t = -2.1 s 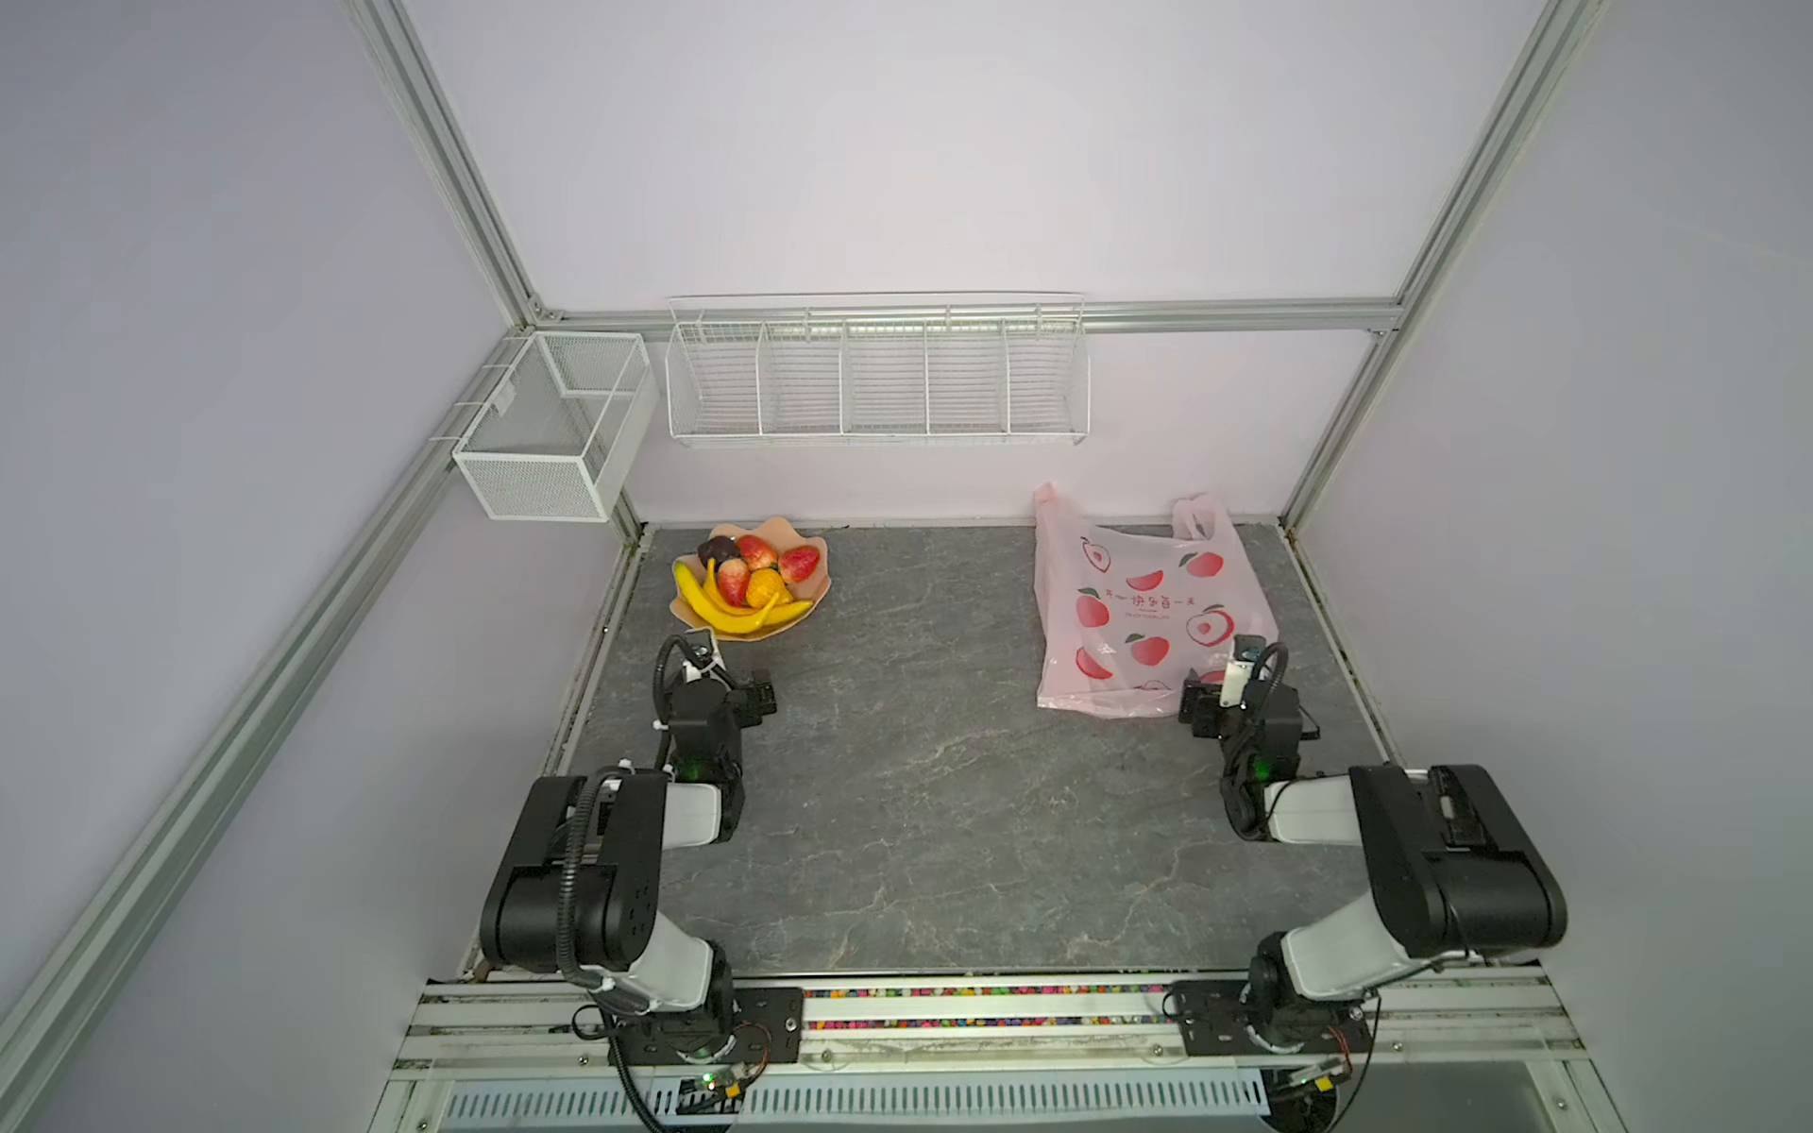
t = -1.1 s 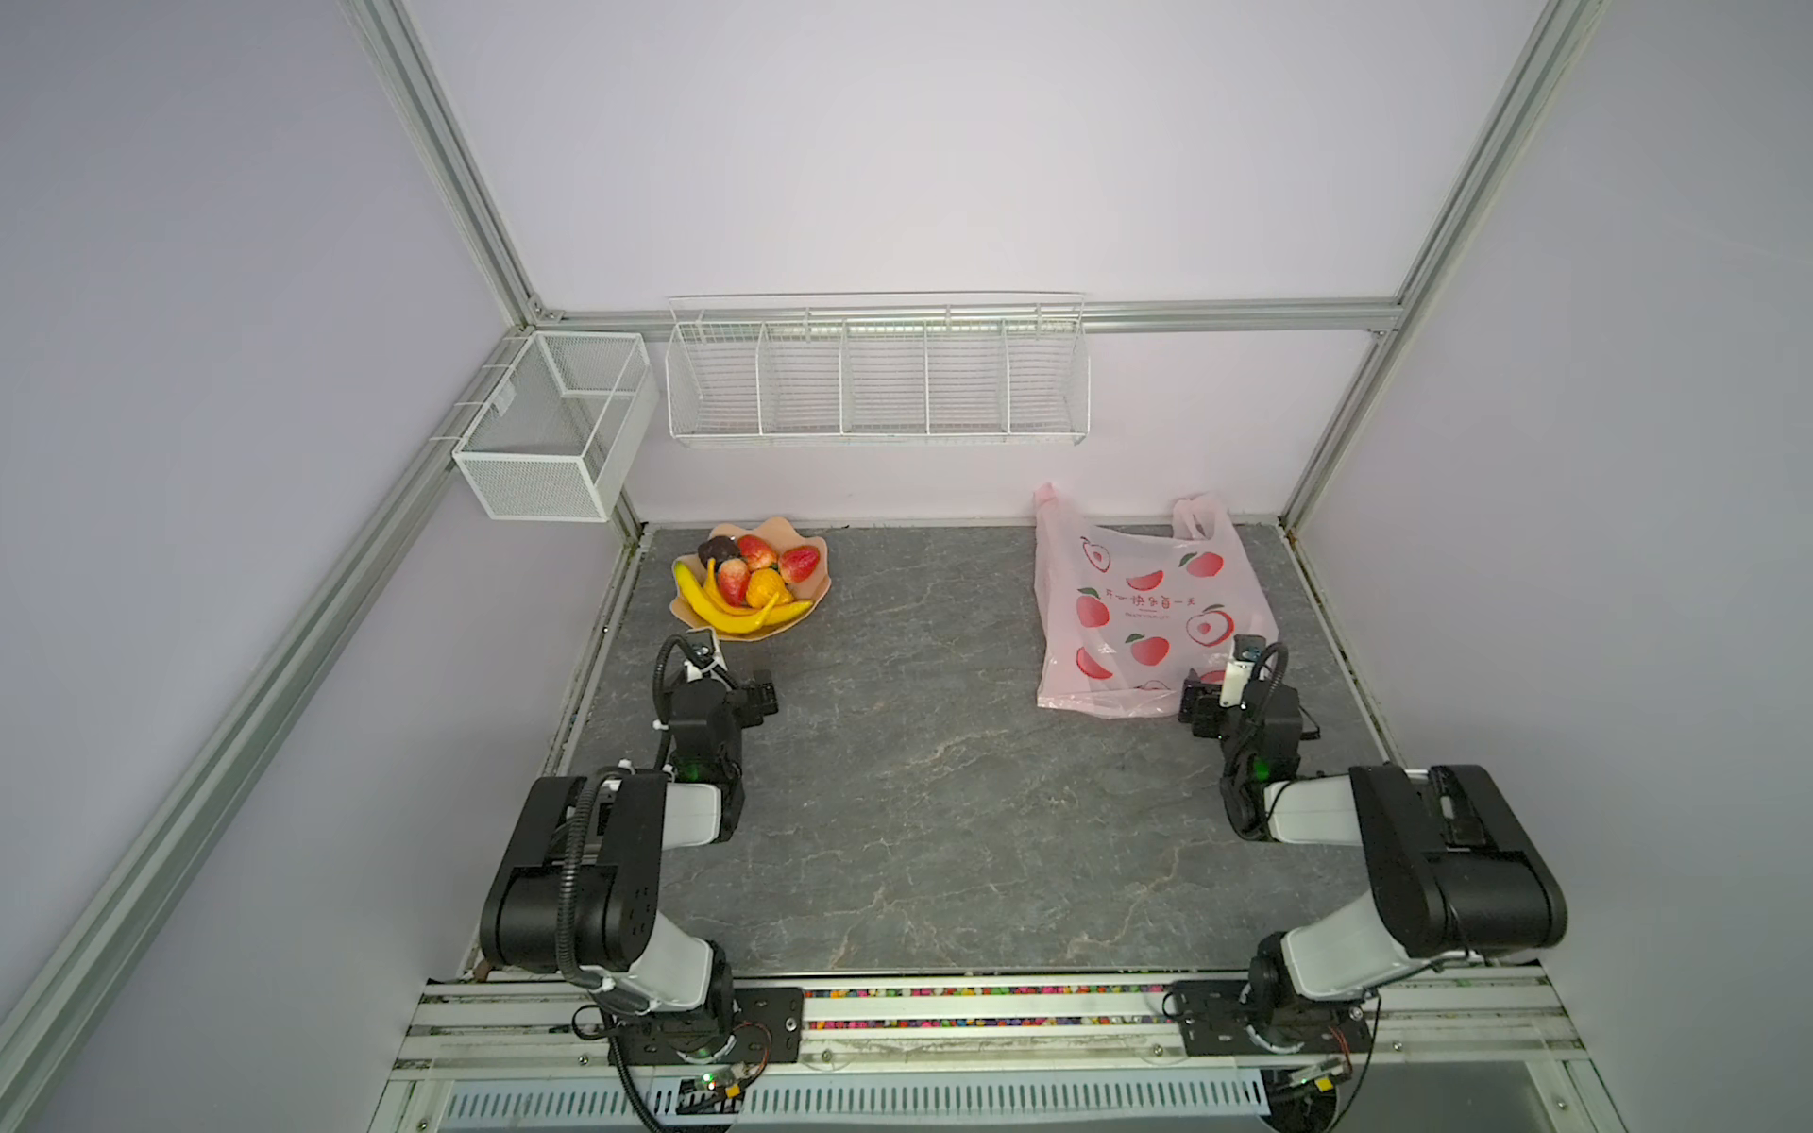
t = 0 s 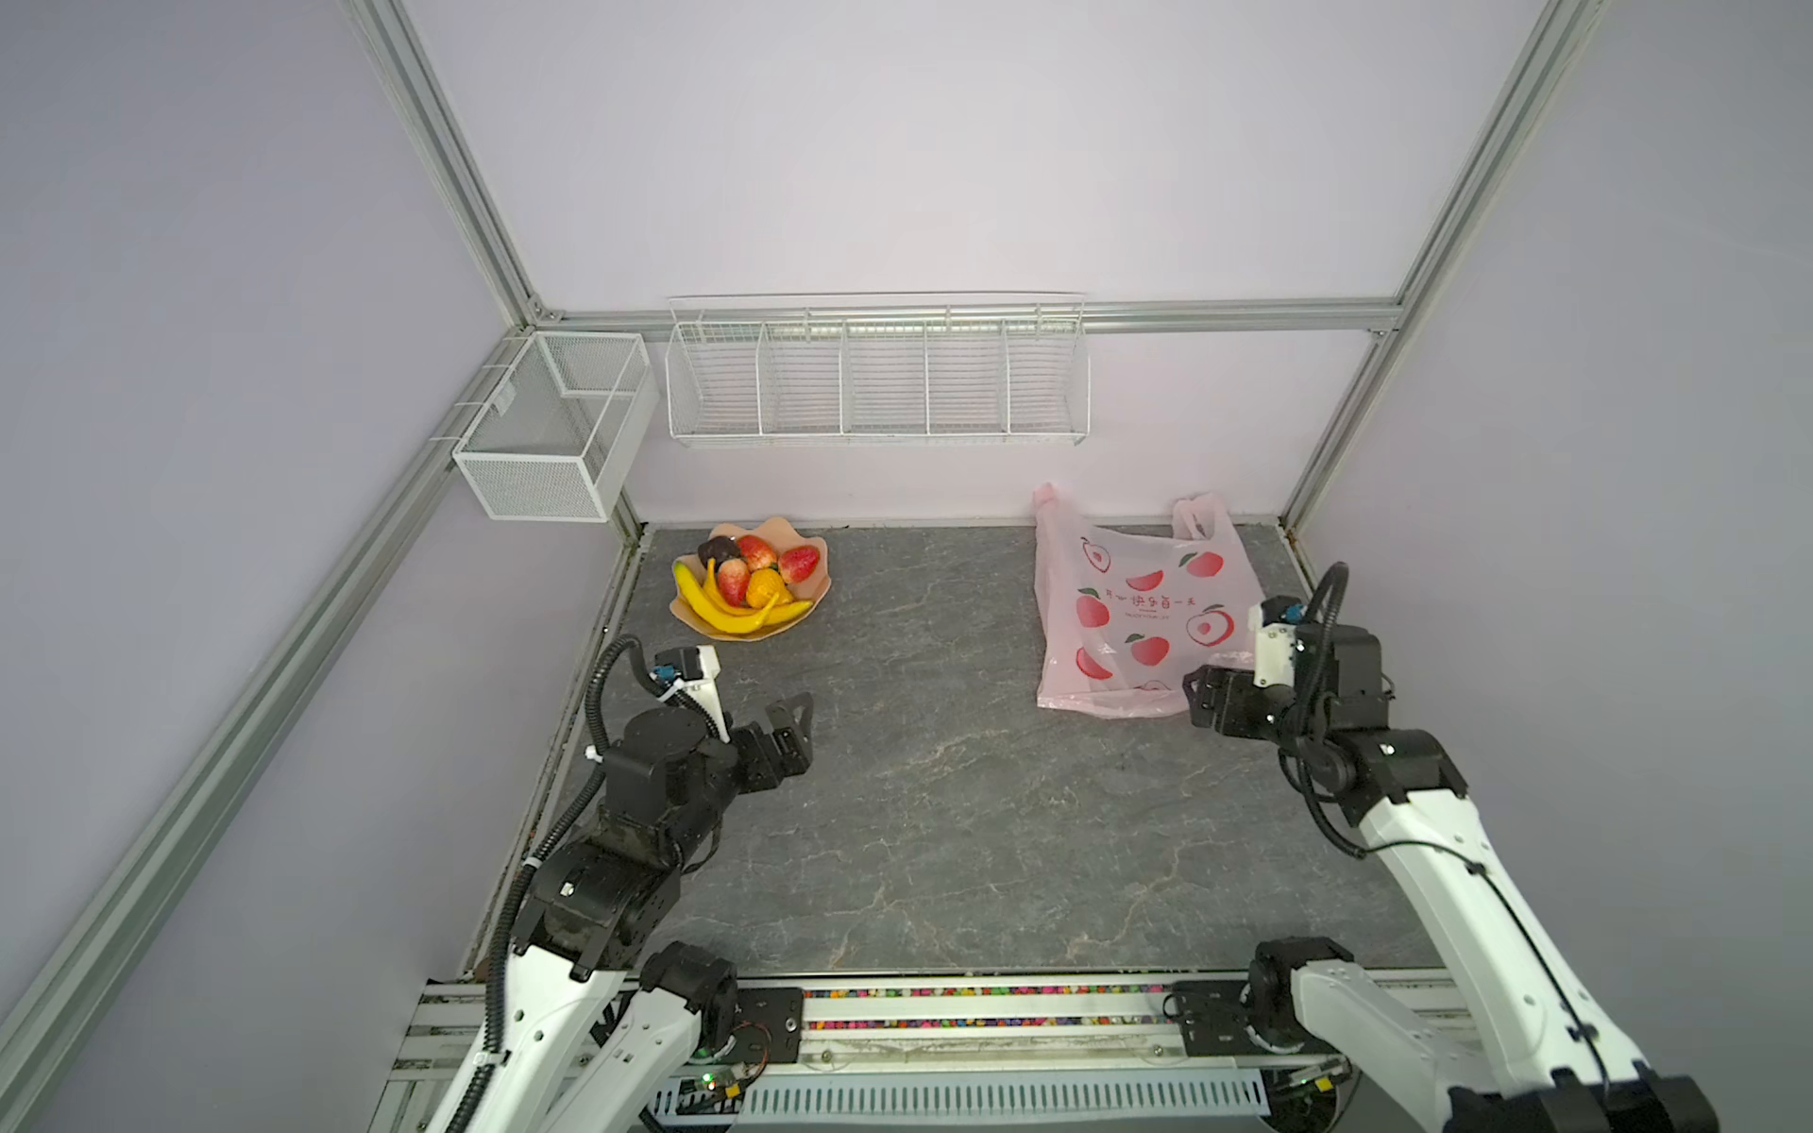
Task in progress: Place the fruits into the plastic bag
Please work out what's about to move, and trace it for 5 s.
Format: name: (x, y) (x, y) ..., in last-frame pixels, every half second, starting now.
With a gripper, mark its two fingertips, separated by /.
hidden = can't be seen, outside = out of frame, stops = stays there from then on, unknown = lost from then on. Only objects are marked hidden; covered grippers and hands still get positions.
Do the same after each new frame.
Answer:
pink plastic bag: (1150, 615) (1150, 615) (1152, 616) (1158, 620) (1128, 655) (1066, 712) (1053, 737) (1080, 734) stops
left gripper: (810, 751)/(807, 700) (813, 782)/(819, 728) (800, 799)/(807, 744) (804, 785)/(813, 734) (818, 738)/(817, 694) (824, 698)/(814, 657) (831, 697)/(819, 655) (838, 727)/(829, 681) (833, 736)/(824, 688) stops
right gripper: (1190, 714)/(1190, 677) (1060, 660)/(1060, 620) (1028, 660)/(1021, 625) (1050, 673)/(1038, 650) (1065, 731)/(1051, 709) (1063, 818)/(1059, 795) (1104, 836)/(1101, 812) (1172, 790)/(1170, 761) (1152, 727)/(1184, 677) (1039, 710)/(1037, 657) (947, 779)/(930, 749)

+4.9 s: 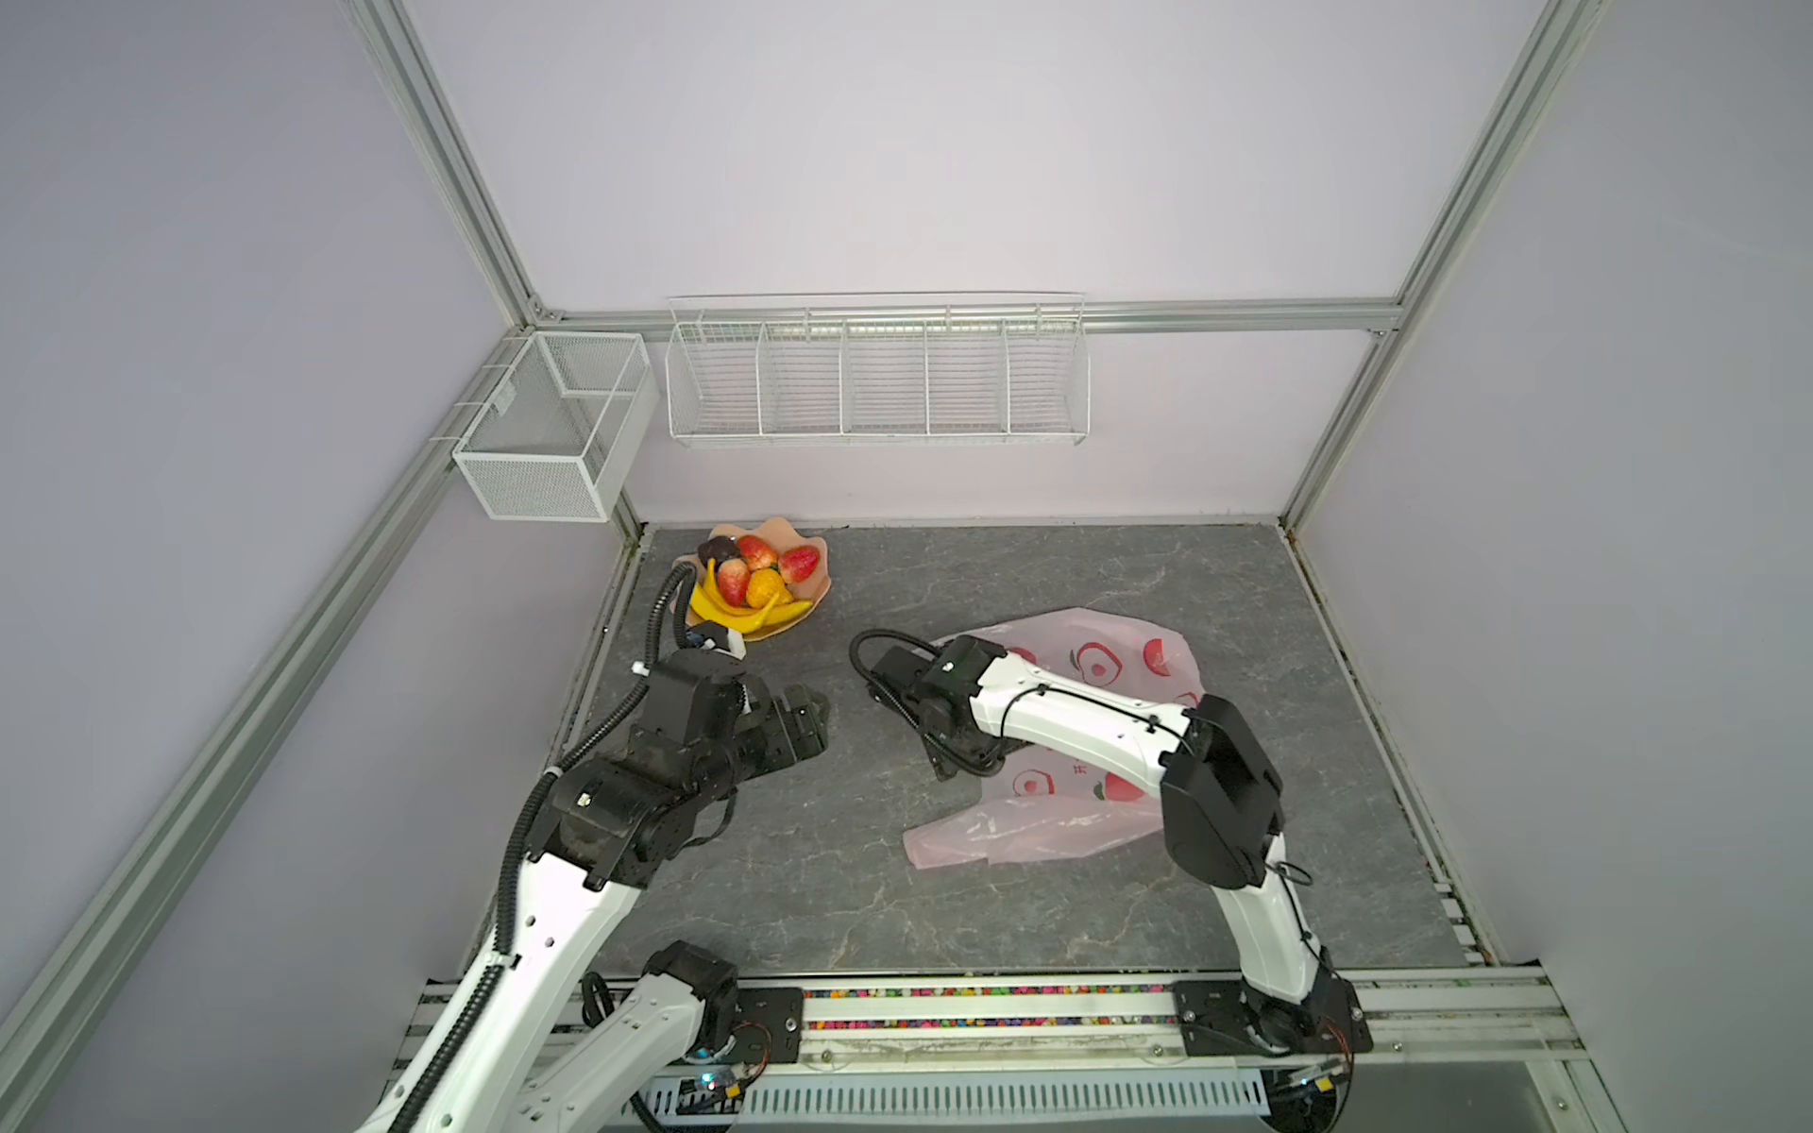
left gripper: (827, 742)/(819, 694) (821, 751)/(816, 702) (821, 753)/(816, 705) (827, 765)/(821, 717) (889, 736)/(892, 700) (986, 694)/(980, 660) (1023, 694)/(1017, 666) (1023, 684)/(1015, 655) (1023, 674)/(1013, 644) (1021, 662)/(1009, 635) (1006, 629)/(1014, 603)
right gripper: (943, 776)/(926, 745) (969, 799)/(952, 776) (980, 796)/(966, 776) (1017, 773)/(1003, 756) (1031, 753)/(1020, 734) (1031, 765)/(1023, 745) (1037, 773)/(1028, 753) (1034, 774)/(1025, 756) (1030, 775)/(1022, 758) (1026, 772)/(1018, 755) (1023, 762)/(1014, 745)

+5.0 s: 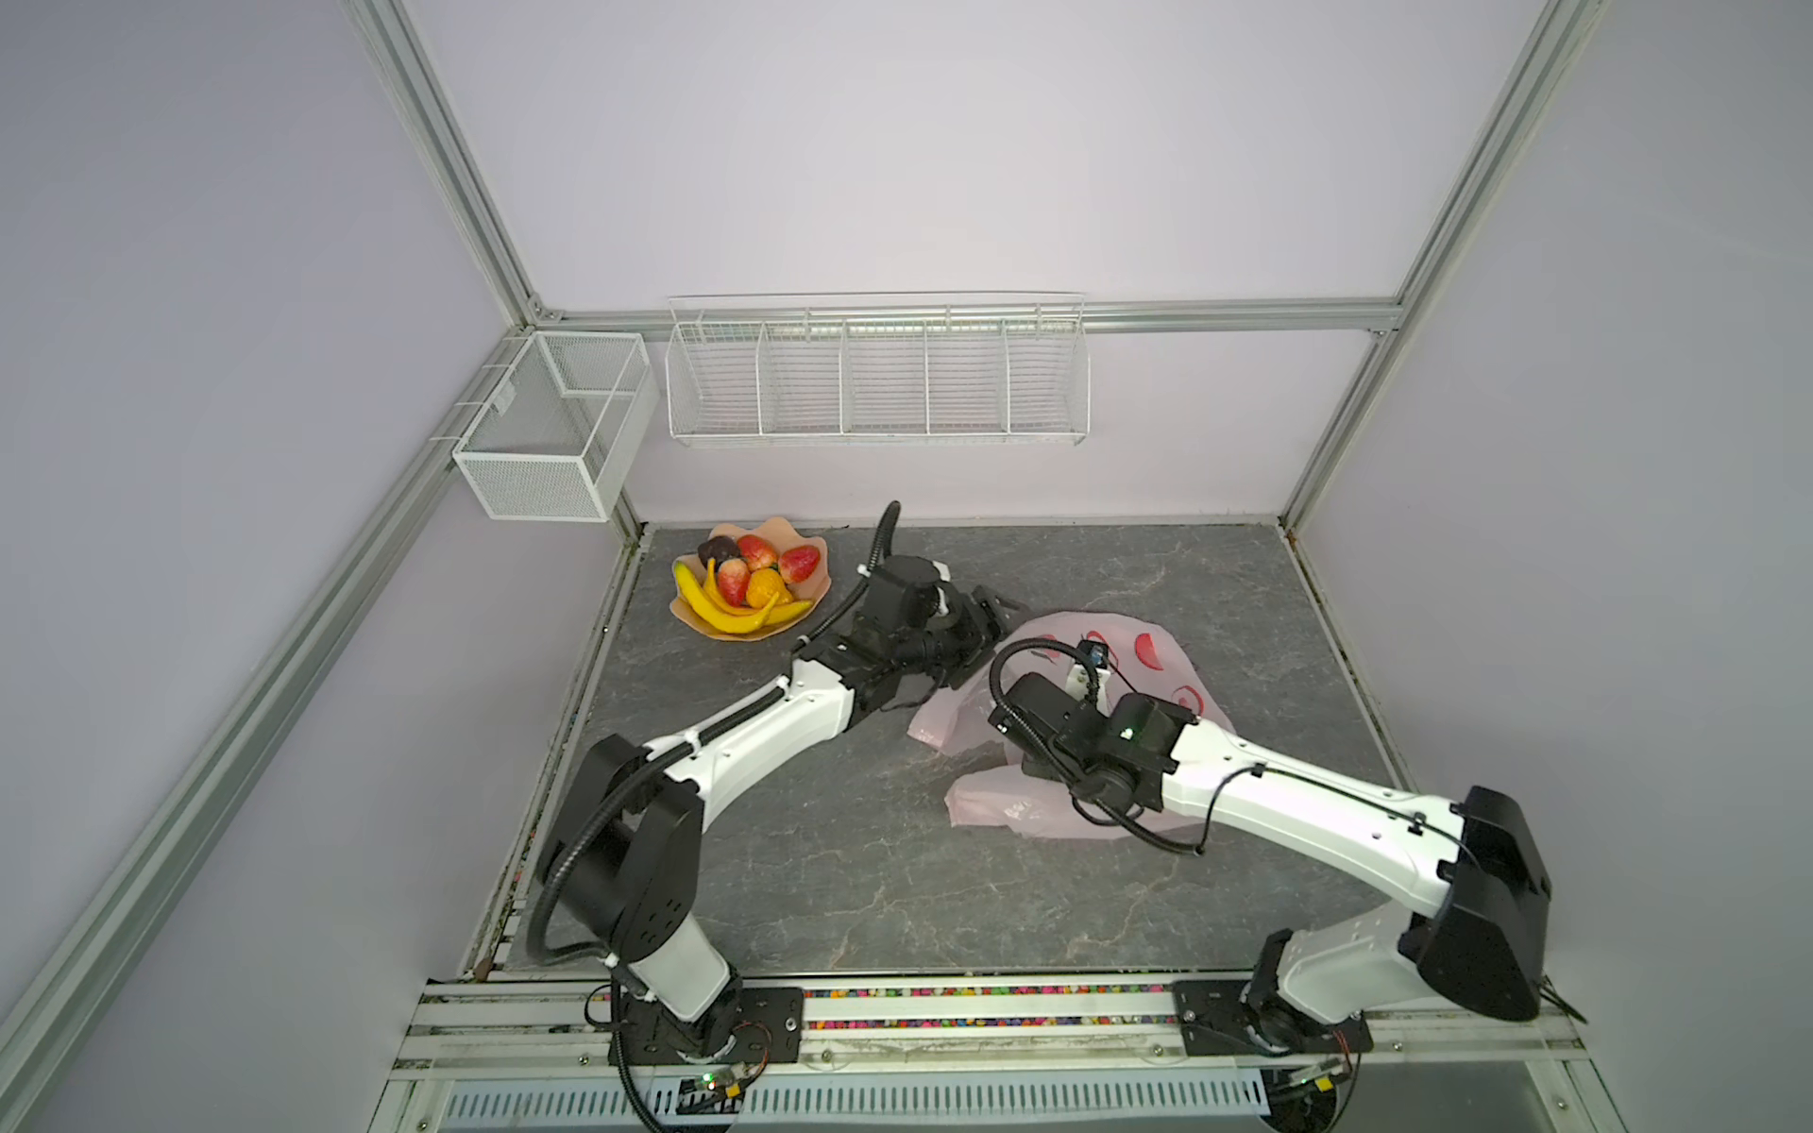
left gripper: (1006, 629)/(1014, 603) (828, 614)/(819, 583) (771, 629)/(758, 601) (762, 629)/(746, 607) (763, 633)/(746, 613) (771, 638)/(754, 621) (766, 642)/(750, 624) (753, 646)/(739, 625) stops

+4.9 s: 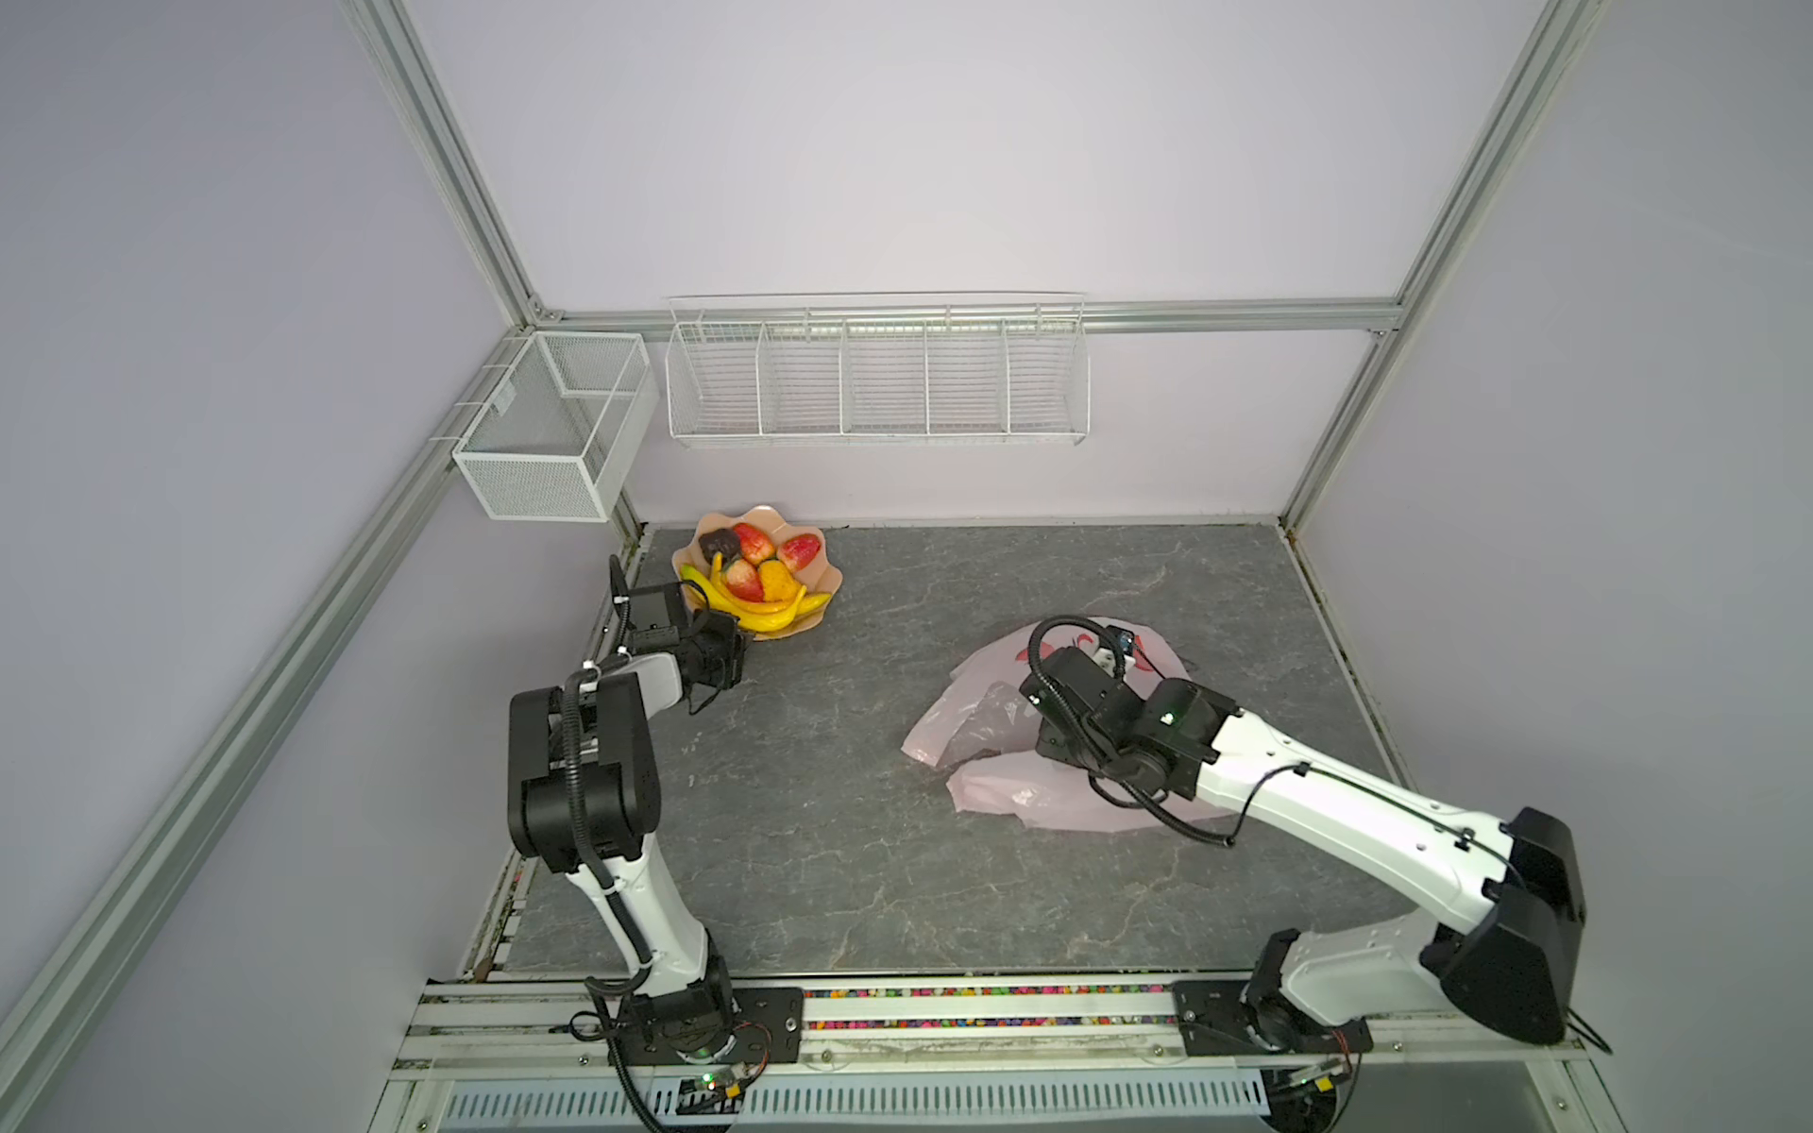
scalloped bowl of fruit: (756, 575) (762, 578) (778, 598) (793, 617) (811, 642) (825, 673) (830, 701) (830, 712) (830, 723) stops
red strawberry: (799, 550) (821, 558) (840, 575) (858, 592) (876, 613) (891, 642) (898, 670) (897, 680) (896, 690) stops
left gripper: (745, 640)/(734, 620) (748, 643)/(736, 623) (762, 668)/(751, 647) (776, 694)/(765, 671) (790, 721)/(777, 700) (803, 755)/(789, 737) (803, 775)/(791, 756) (786, 759)/(778, 728) (769, 743)/(765, 700) (850, 670)/(844, 631) (909, 654)/(891, 627)
right gripper: (1040, 742)/(1034, 725) (1045, 745)/(1040, 728) (1057, 744)/(1054, 727) (1068, 742)/(1068, 725) (1073, 744)/(1073, 727) (1079, 746)/(1079, 729) (1083, 749)/(1083, 732) stops

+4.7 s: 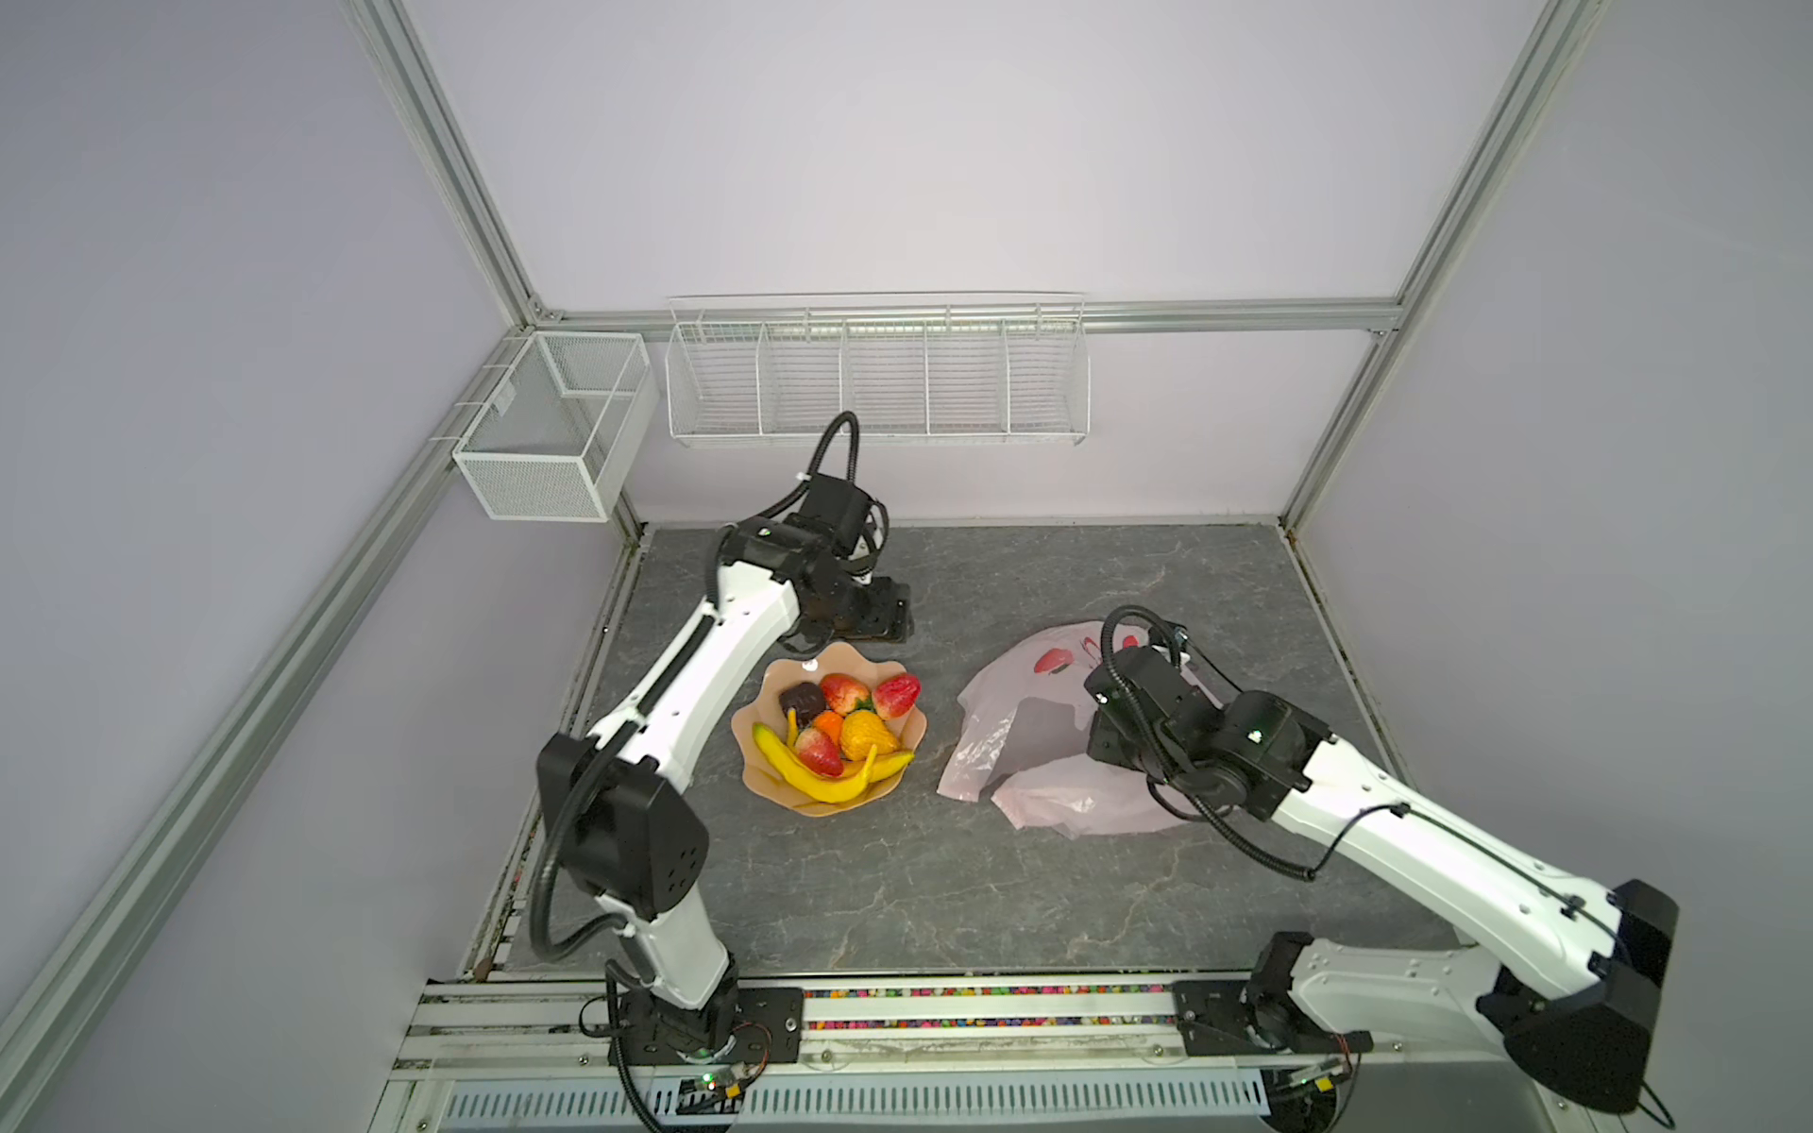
red strawberry: (895, 697) (892, 699) (890, 699) (892, 697) (893, 690) (895, 682) (919, 687) (965, 735) (987, 787) (1003, 793) (1005, 775)
left gripper: (909, 626)/(901, 592) (909, 672)/(885, 650) (910, 702)/(876, 688) (912, 710)/(878, 693) (910, 704)/(878, 688) (908, 696)/(878, 681) (927, 707)/(906, 684) (970, 765)/(959, 726) (997, 817)/(982, 775) (1017, 819)/(1000, 779) (1019, 797)/(1005, 760)

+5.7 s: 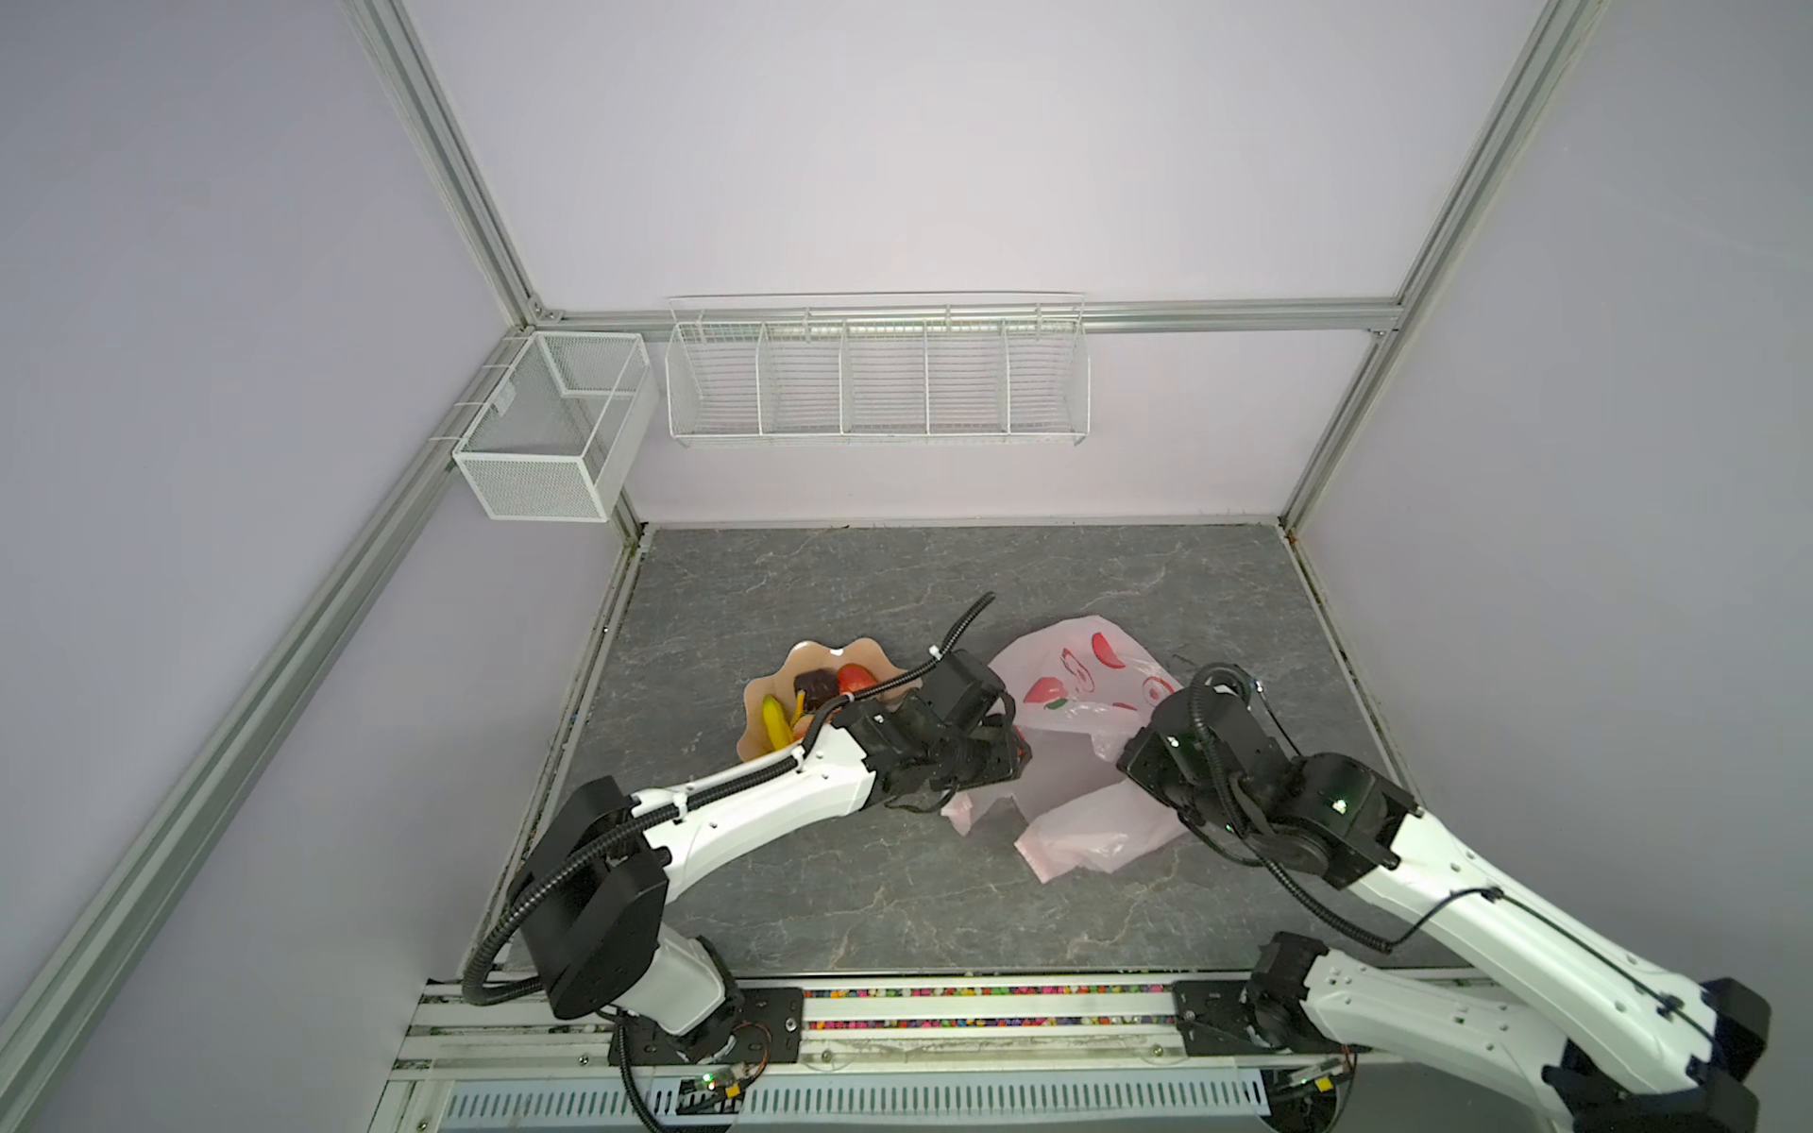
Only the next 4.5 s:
pink plastic bag: (1079, 742) (1087, 730) (1078, 730) (1062, 738) (1059, 745) (1056, 747) (1057, 748) (1108, 745) (1142, 742) (1144, 745)
red strawberry: (1009, 751) (1000, 710) (990, 709) (980, 739) (983, 784) (1013, 795) (1043, 791) (1065, 759) (1093, 768) hidden
left gripper: (1023, 768)/(1011, 734) (1015, 727)/(1005, 695) (1002, 729)/(992, 693) (988, 765)/(976, 722) (991, 812)/(979, 767) (1016, 824)/(1017, 778) (1043, 820)/(1054, 774) (1074, 779)/(1077, 742) (1105, 785)/(1099, 751) (1116, 773)/(1110, 742)
right gripper: (1122, 768)/(1125, 751) (1106, 766)/(1108, 749) (1095, 762)/(1098, 745) (1090, 759)/(1092, 742) (1085, 759)/(1088, 742) (1083, 757)/(1086, 740) (1084, 757)/(1087, 740) (1093, 770)/(1096, 753) (1113, 787)/(1116, 770) (1110, 785)/(1113, 768)

